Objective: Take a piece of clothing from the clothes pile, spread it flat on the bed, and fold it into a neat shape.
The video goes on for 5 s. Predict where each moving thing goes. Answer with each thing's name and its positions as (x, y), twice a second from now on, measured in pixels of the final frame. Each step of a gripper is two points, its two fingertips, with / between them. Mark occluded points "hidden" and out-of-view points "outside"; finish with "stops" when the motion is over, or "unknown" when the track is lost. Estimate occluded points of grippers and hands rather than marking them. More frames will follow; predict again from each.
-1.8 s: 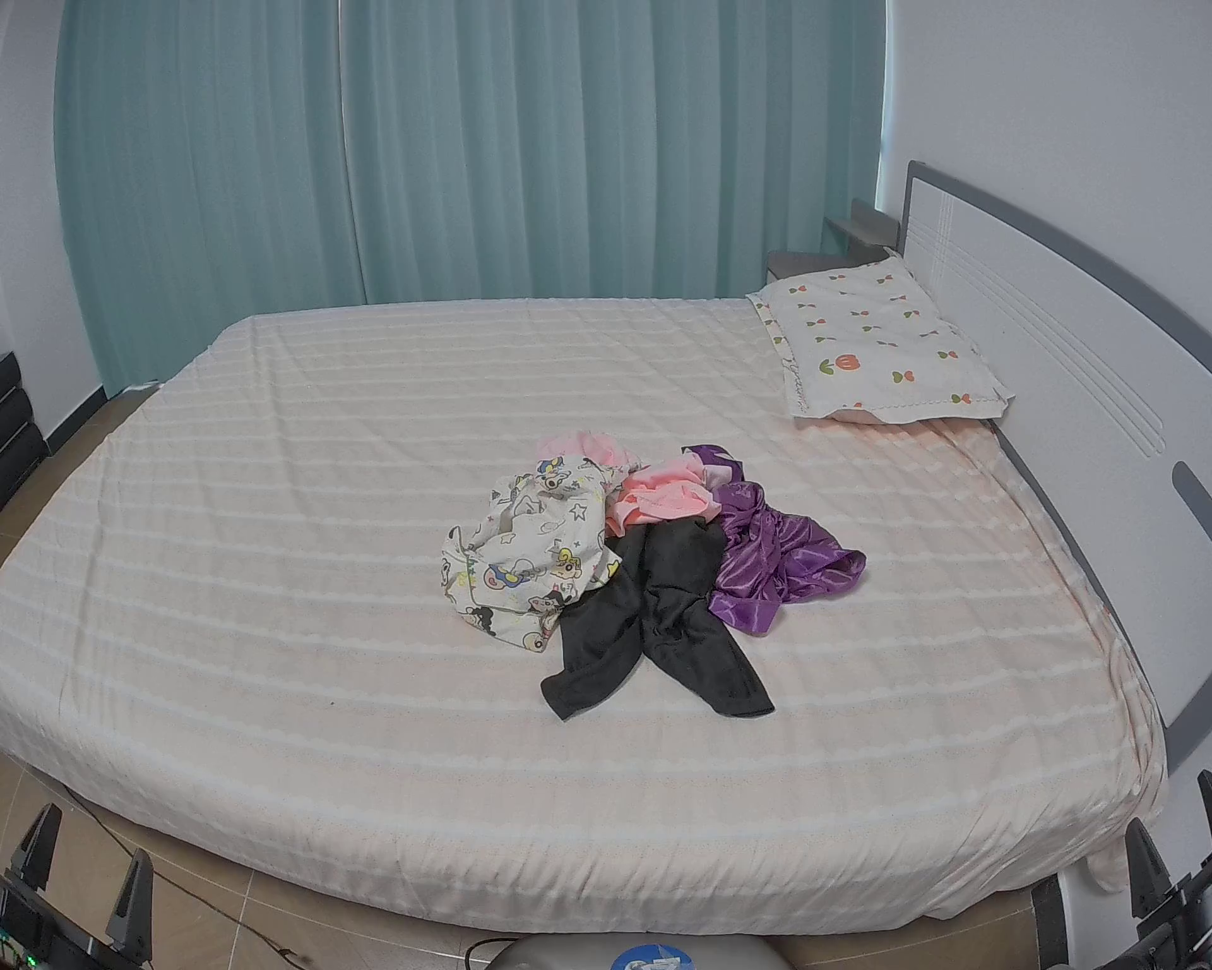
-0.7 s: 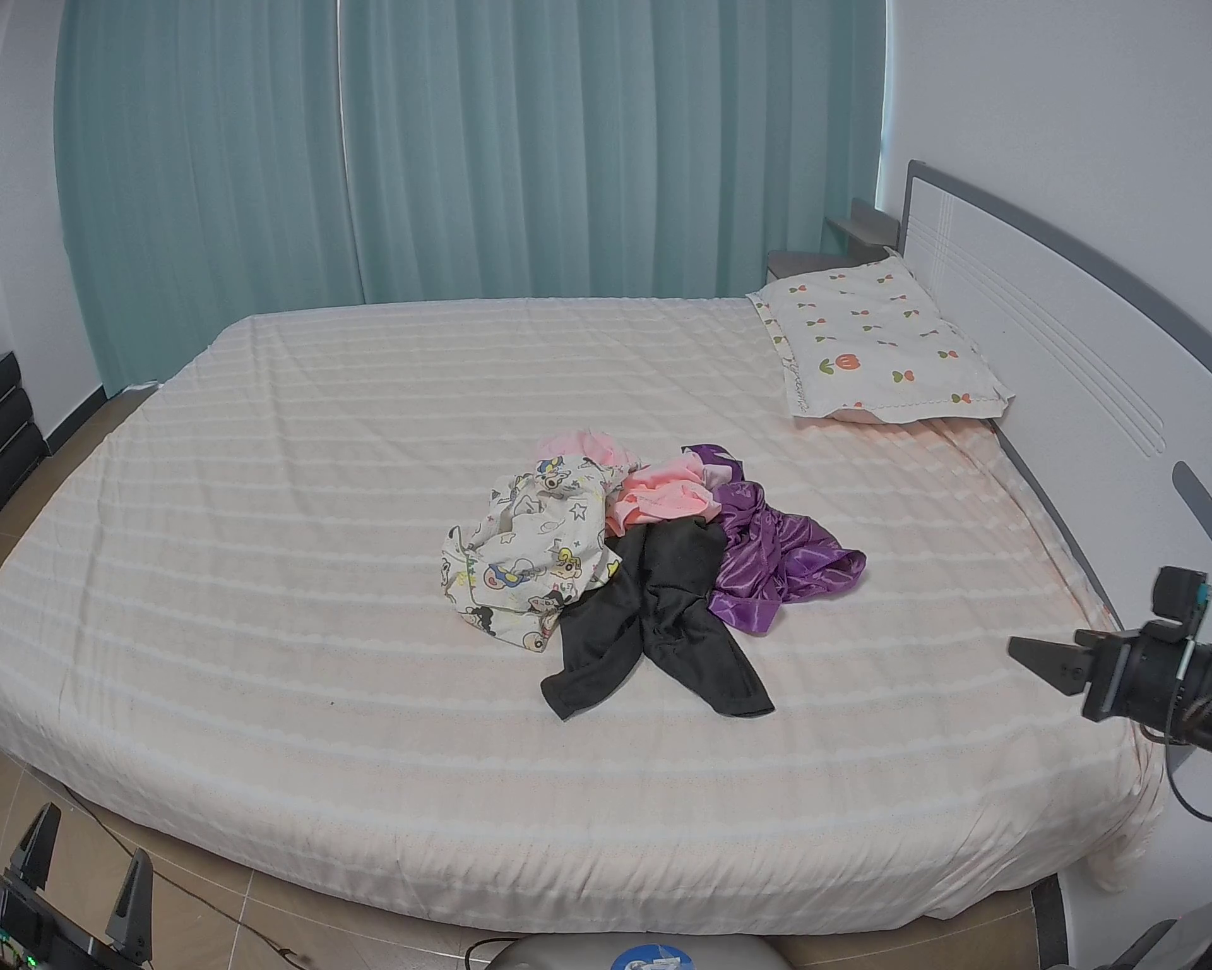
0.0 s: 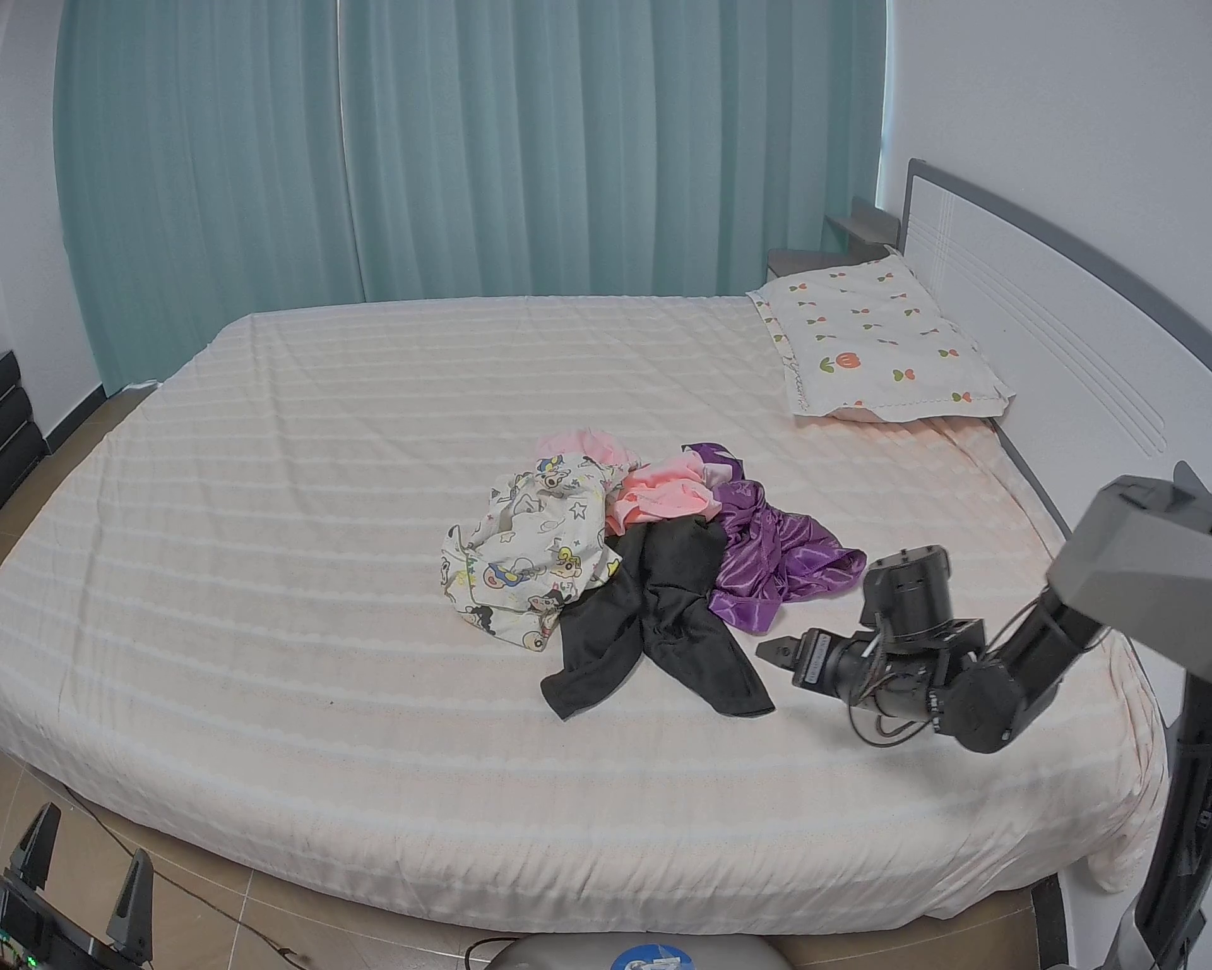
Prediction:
robot's left gripper: (56, 807)/(142, 853) (56, 807)/(142, 853) (56, 807)/(142, 853) (56, 806)/(143, 853) (18, 768)/(96, 815) (115, 718)/(197, 766) (281, 705)/(373, 698) (463, 696)/(551, 669) (522, 688)/(603, 661) (546, 686)/(610, 664) (552, 693)/(557, 691)
robot's right gripper: (755, 647)/(829, 672) (717, 670)/(788, 692) (702, 675)/(733, 682) (740, 688)/(744, 690) (751, 676)/(755, 678) (750, 679)/(754, 681) (749, 684)/(753, 686) (748, 688)/(752, 690) (746, 689)/(750, 690) (746, 690)/(749, 692) (742, 668)/(745, 669)

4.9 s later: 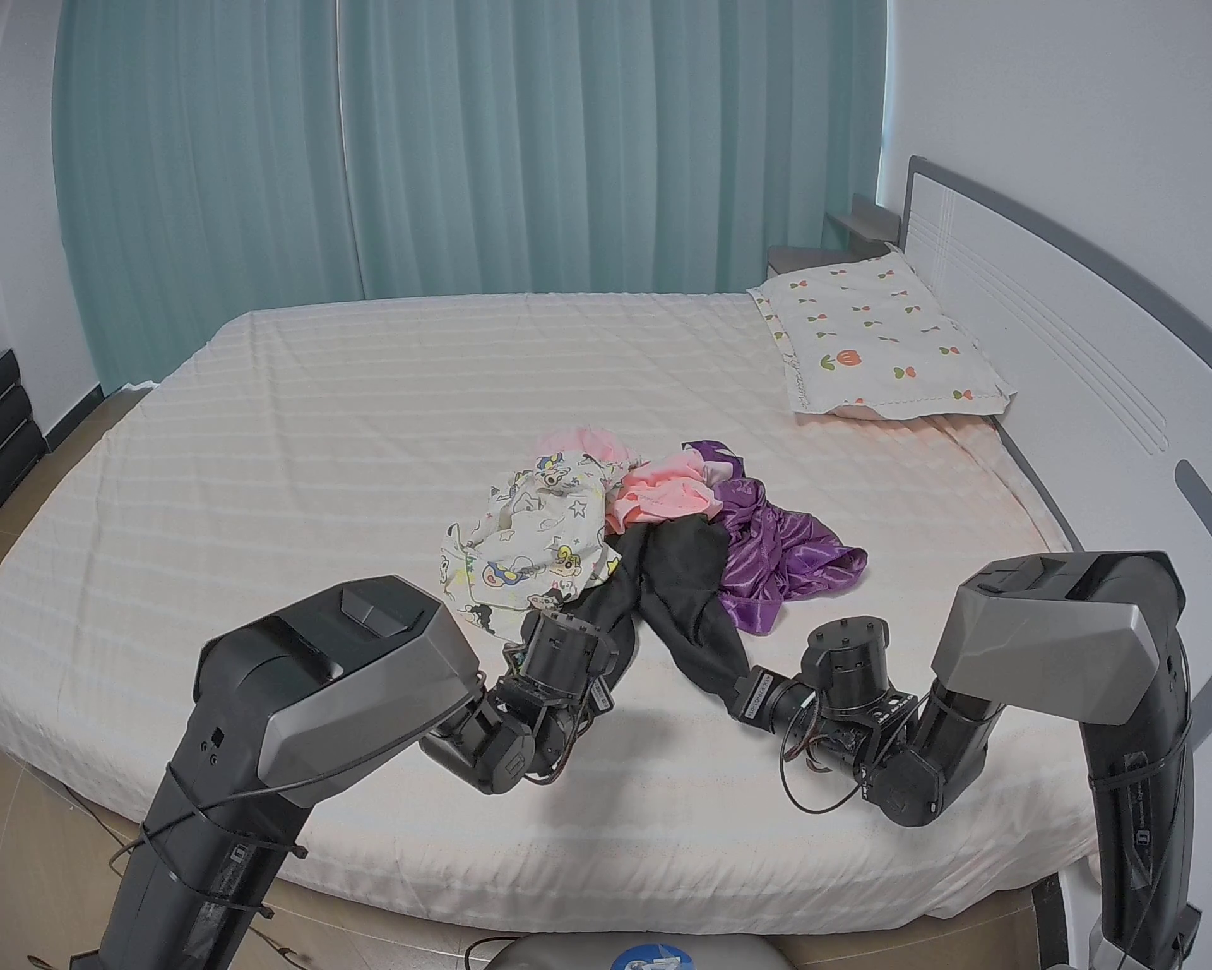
black T-shirt: (659, 614) (640, 622) (621, 630) (607, 638) (610, 646) (616, 643) (633, 640) (636, 652) (640, 663) (623, 661) (621, 662)
robot's left gripper: (560, 691)/(564, 689) (522, 604)/(527, 601) (426, 458)/(431, 454) (415, 539)/(420, 535) (420, 590)/(424, 586) (409, 592)/(413, 588) (400, 577)/(404, 572) (399, 569)/(404, 565) (395, 559)/(399, 555) (380, 546)/(383, 541) (378, 545)/(382, 540)
robot's right gripper: (742, 674)/(746, 675) (762, 574)/(765, 576) (847, 406)/(851, 410) (824, 500)/(827, 503) (824, 528)/(827, 530) (822, 533)/(825, 535) (819, 531)/(822, 534) (801, 531)/(804, 533) stops

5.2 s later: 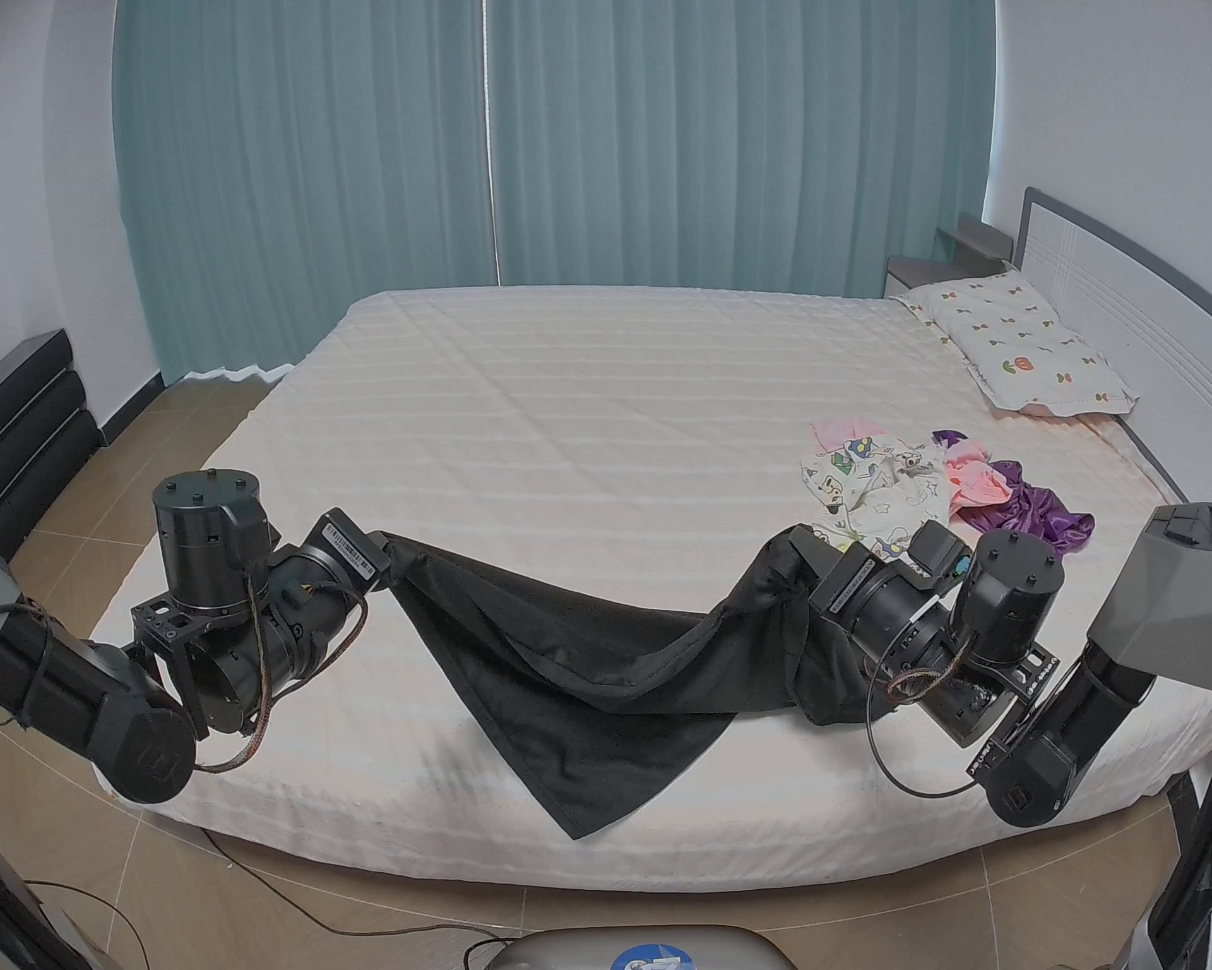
black T-shirt: (619, 663) (623, 669) (628, 659) (622, 658) (644, 557) (648, 532) (637, 596) (643, 680) (644, 726) stops
robot's left gripper: (378, 545)/(382, 540) (381, 549)/(384, 544) (381, 561)/(385, 556) (332, 517)/(335, 511) (272, 419)/(275, 412) (306, 411)/(310, 404) (363, 430)/(367, 425) (399, 490)/(411, 473) (374, 556)/(423, 488) (374, 635)/(418, 559) (371, 647)/(410, 566)
robot's right gripper: (801, 529)/(804, 531) (793, 518)/(797, 520) (826, 548)/(829, 550) (890, 529)/(892, 530) (994, 140)/(995, 148) (907, 181)/(909, 186) (851, 293)/(854, 297) (817, 384)/(828, 397) (809, 473)/(867, 516) (757, 588)/(827, 610) (737, 647)/(810, 655)

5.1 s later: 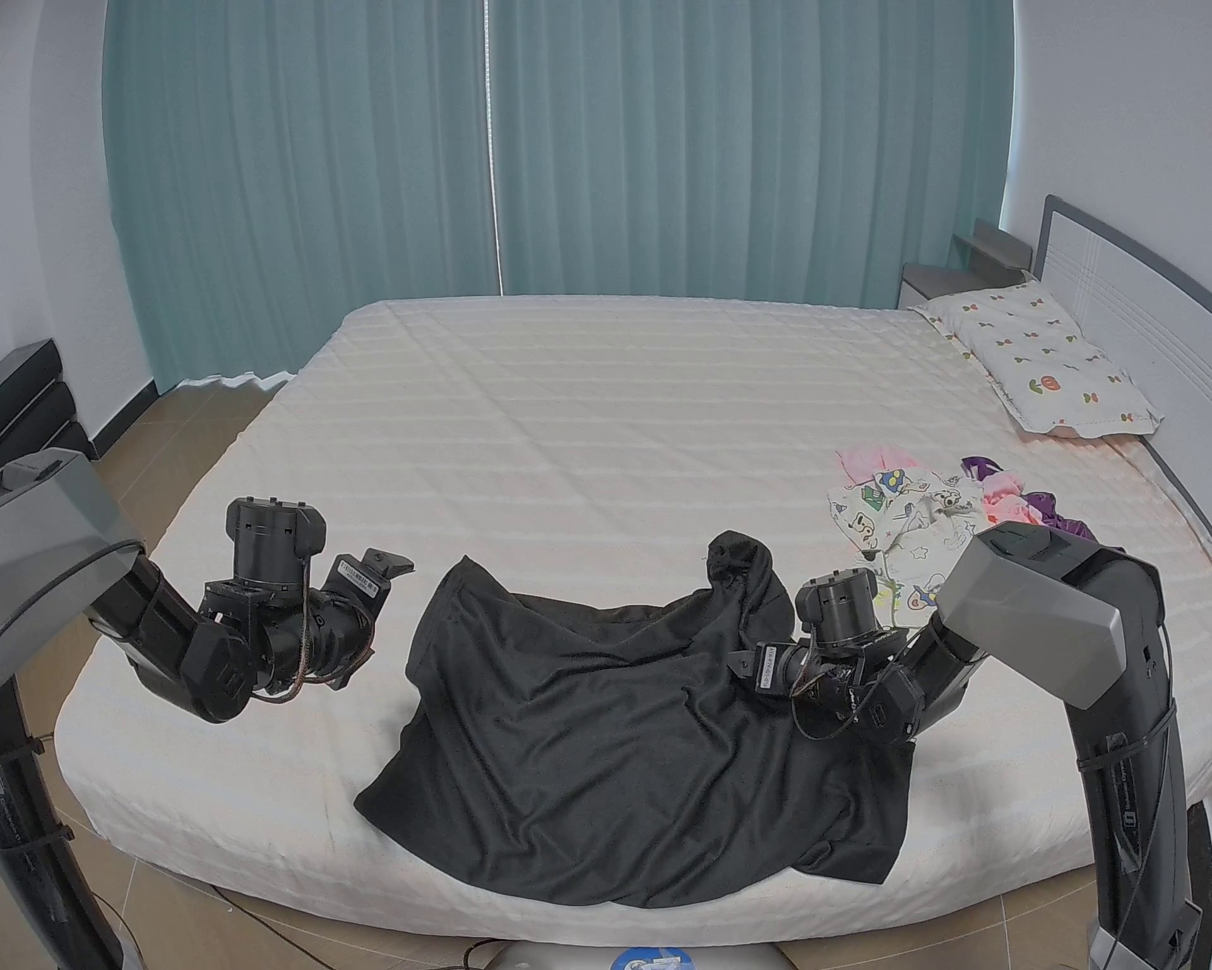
black T-shirt: (640, 735) (640, 735) (651, 726) (651, 720) (651, 716) (649, 694) (648, 682) (649, 682) (647, 675) (646, 671) (644, 660)
robot's left gripper: (371, 648)/(410, 567) (370, 654)/(409, 574) (360, 659)/(397, 581) (359, 661)/(395, 583) (362, 684)/(399, 606) (364, 747)/(421, 687) (361, 779)/(429, 734) (394, 753)/(404, 747) (361, 717)/(365, 714) (359, 702)/(362, 699) (352, 682)/(355, 679)
robot's right gripper: (743, 653)/(805, 659) (789, 633)/(793, 633) (878, 563)/(881, 565) (853, 566)/(909, 599) (868, 616)/(927, 652) (876, 672)/(932, 715) (869, 700)/(928, 738) (862, 729)/(927, 757) (847, 731)/(911, 754) (869, 700)/(872, 702) (860, 592)/(863, 594)

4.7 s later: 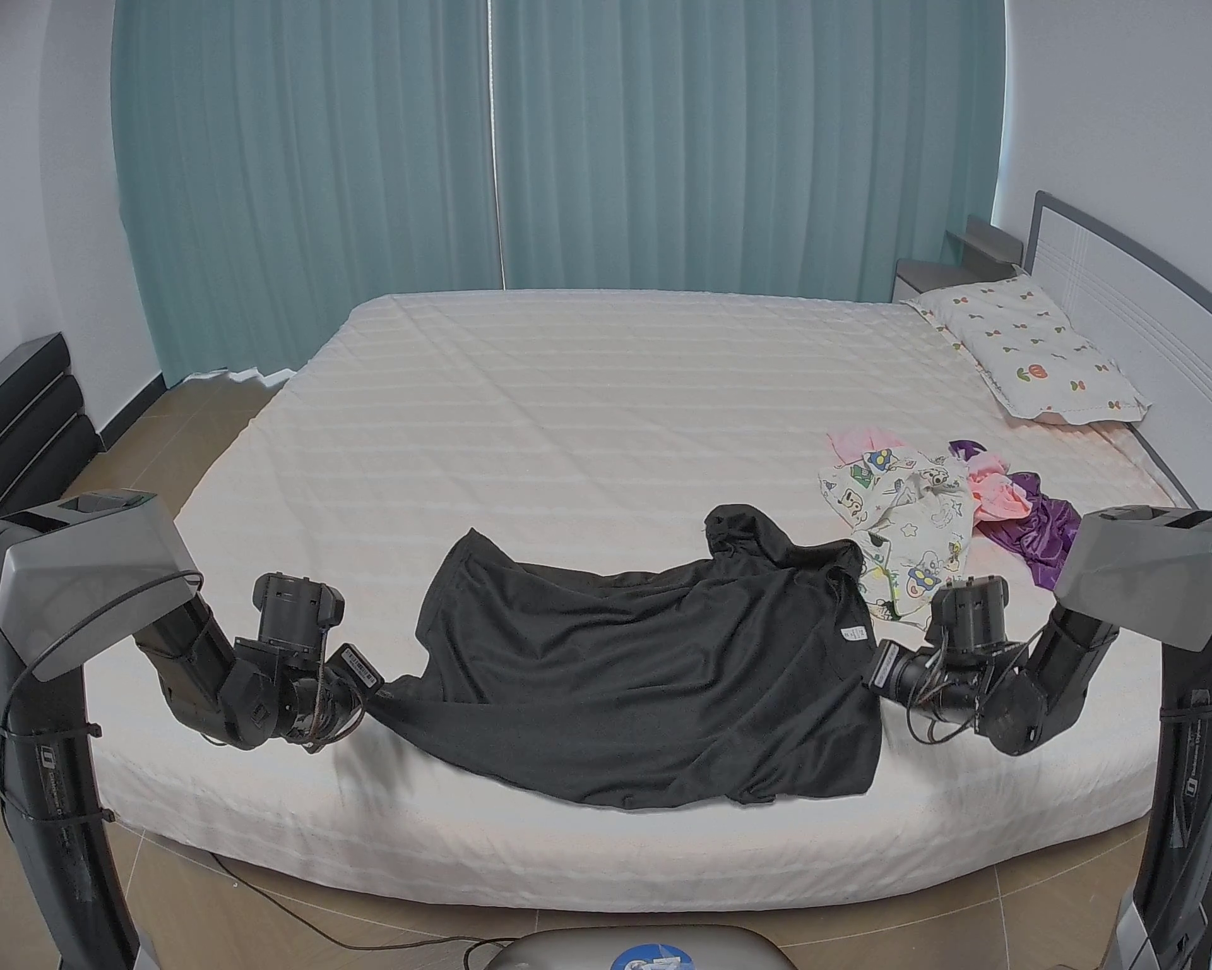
black T-shirt: (646, 669) (643, 653) (642, 644) (642, 644) (650, 659) (664, 683) (665, 699) (661, 703) (672, 702) (683, 706) (688, 731)
robot's left gripper: (359, 696)/(362, 693) (350, 679)/(353, 675) (351, 684)/(354, 681) (351, 685)/(354, 681) (353, 698)/(355, 694) (360, 784)/(364, 783) (361, 811)/(411, 793) (355, 762)/(427, 717) (354, 745)/(422, 694) (360, 741)/(425, 685) (369, 722)/(428, 659)
robot's right gripper: (869, 656)/(873, 658) (841, 594)/(853, 601) (829, 621)/(888, 652) (790, 695)/(854, 718) (849, 740)/(853, 741) (939, 770)/(943, 770) (921, 776)/(963, 779) (889, 675)/(949, 712) (880, 669)/(931, 718) (878, 674)/(930, 722) (873, 678)/(925, 726)

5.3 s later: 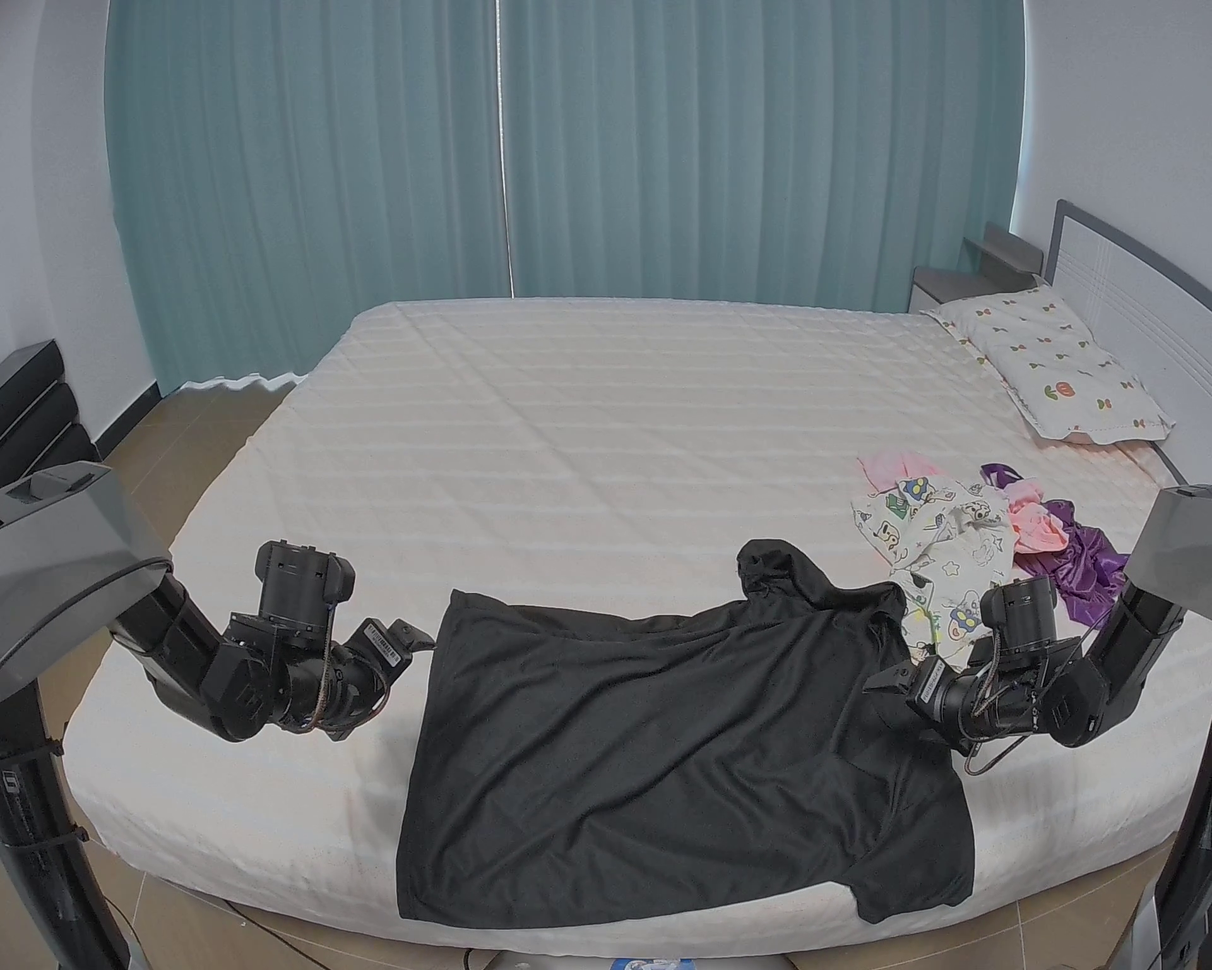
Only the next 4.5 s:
robot's left gripper: (375, 706)/(432, 642) (402, 641)/(458, 582) (416, 619)/(474, 573) (434, 629)/(492, 584) (440, 604)/(443, 601) (389, 578)/(392, 575) (372, 572)/(375, 569) (375, 584)/(378, 581) stops
robot's right gripper: (870, 682)/(922, 730) (863, 691)/(917, 737) (853, 701)/(909, 744) (851, 704)/(907, 748) (856, 669)/(908, 718) (876, 606)/(928, 658) (850, 564)/(902, 616) (775, 584)/(841, 616) (770, 575)/(821, 602) (849, 546)/(852, 549)

